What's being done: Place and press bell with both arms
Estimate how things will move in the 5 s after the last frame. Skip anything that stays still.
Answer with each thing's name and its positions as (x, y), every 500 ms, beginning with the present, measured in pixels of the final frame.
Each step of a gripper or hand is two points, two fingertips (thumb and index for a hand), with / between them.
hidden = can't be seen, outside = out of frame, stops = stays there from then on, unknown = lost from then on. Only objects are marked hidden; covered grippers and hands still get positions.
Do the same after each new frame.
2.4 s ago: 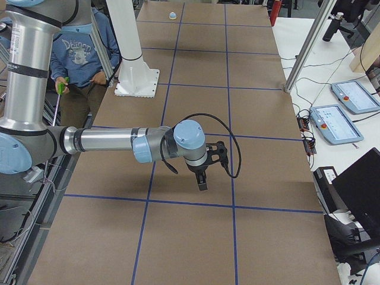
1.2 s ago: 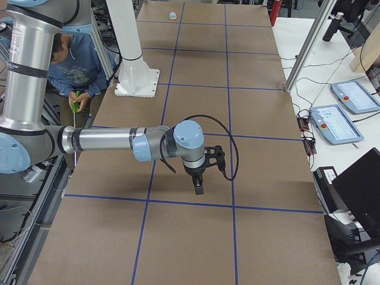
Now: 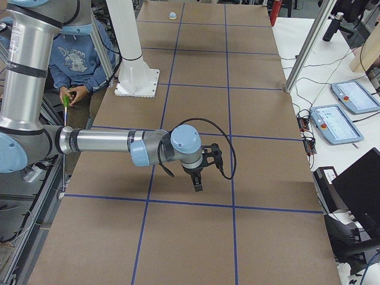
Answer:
hand on the left: (71, 97)/(67, 102) (72, 98)/(69, 104) (73, 99)/(70, 106) (74, 102)/(71, 109) (74, 107)/(70, 113) (74, 111)/(70, 117) stops
hand on the right: (69, 90)/(71, 104) (71, 90)/(72, 104) (72, 91)/(74, 103) (74, 91)/(75, 103) (76, 91)/(78, 104) (78, 91)/(80, 104) stops
robot's left gripper: outside/(196, 2) (191, 5)/(190, 10) (184, 6)/(183, 11) (179, 8)/(179, 13) (179, 11)/(177, 15) (177, 12)/(173, 16) (175, 13)/(172, 17) stops
robot's right gripper: (194, 166)/(199, 186) (194, 164)/(199, 184) (194, 160)/(199, 180) (193, 158)/(198, 178) (191, 159)/(197, 179) (190, 160)/(196, 179) (187, 161)/(193, 180) stops

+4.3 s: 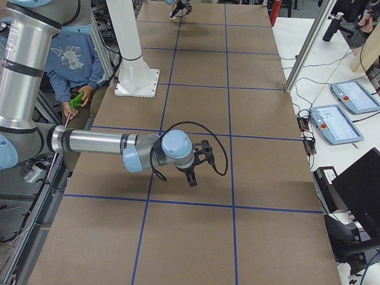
small blue and white bell: (173, 16) (173, 16) (173, 16) (179, 19) (185, 21) (193, 25) (209, 38) (213, 60) (217, 78) (215, 81) (214, 83)
hand on the left: (74, 112)/(70, 118) (74, 112)/(70, 118) (74, 109)/(69, 115) (68, 85)/(63, 87) (62, 60)/(58, 60) (57, 39)/(52, 36) stops
hand on the right: (79, 91)/(81, 104) (79, 91)/(81, 104) (80, 90)/(81, 103) (86, 81)/(86, 92) (92, 72)/(91, 82) (98, 64)/(97, 73) (108, 65)/(107, 70) outside outside outside outside
robot's left gripper: (173, 14)/(169, 18) (173, 14)/(169, 18) (172, 15)/(169, 18) (174, 17)/(171, 20) (179, 19)/(176, 21) (192, 25)/(189, 27) (208, 37)/(206, 41) (216, 62)/(215, 68) (215, 76)/(215, 82) (214, 79)/(215, 85) (212, 81)/(213, 87)

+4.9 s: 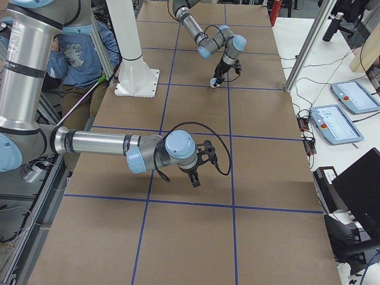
hand on the left: (57, 39)/(52, 36) outside outside outside outside (50, 27)/(46, 23) (49, 27)/(45, 23) (45, 27)/(39, 23) stops
robot's left gripper: (213, 80)/(214, 87) (211, 82)/(211, 88) (212, 81)/(213, 88) (217, 72)/(219, 79) (212, 49)/(213, 54) (210, 27)/(211, 31) (210, 17)/(210, 21) stops
robot's right gripper: (189, 162)/(196, 181) (191, 162)/(198, 181) (192, 163)/(198, 182) (202, 155)/(208, 174) (222, 133)/(226, 151) (221, 102)/(222, 116) (209, 83)/(209, 92) (210, 80)/(210, 82) (211, 82)/(211, 82) stops

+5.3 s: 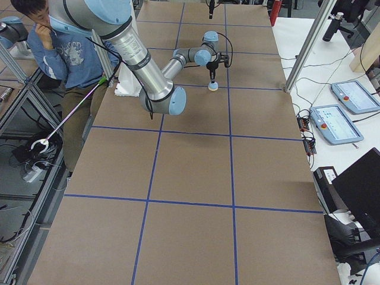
hand on the left: (45, 27)/(39, 24) (46, 27)/(40, 23) (47, 27)/(41, 23) (52, 30)/(49, 26) outside outside outside outside outside outside (67, 40)/(64, 36)
robot's left gripper: (210, 15)/(209, 20) (210, 15)/(209, 19) (211, 15)/(209, 19) (213, 7)/(210, 11) outside/(211, 3) outside stops
robot's right gripper: (213, 83)/(213, 83) (214, 78)/(214, 78) (214, 86)/(214, 86) (219, 109)/(219, 109) (213, 144)/(214, 150) (204, 159)/(207, 178) (204, 162)/(207, 182) (204, 165)/(206, 185) (205, 164)/(207, 184) (203, 161)/(205, 181) (205, 157)/(208, 177)

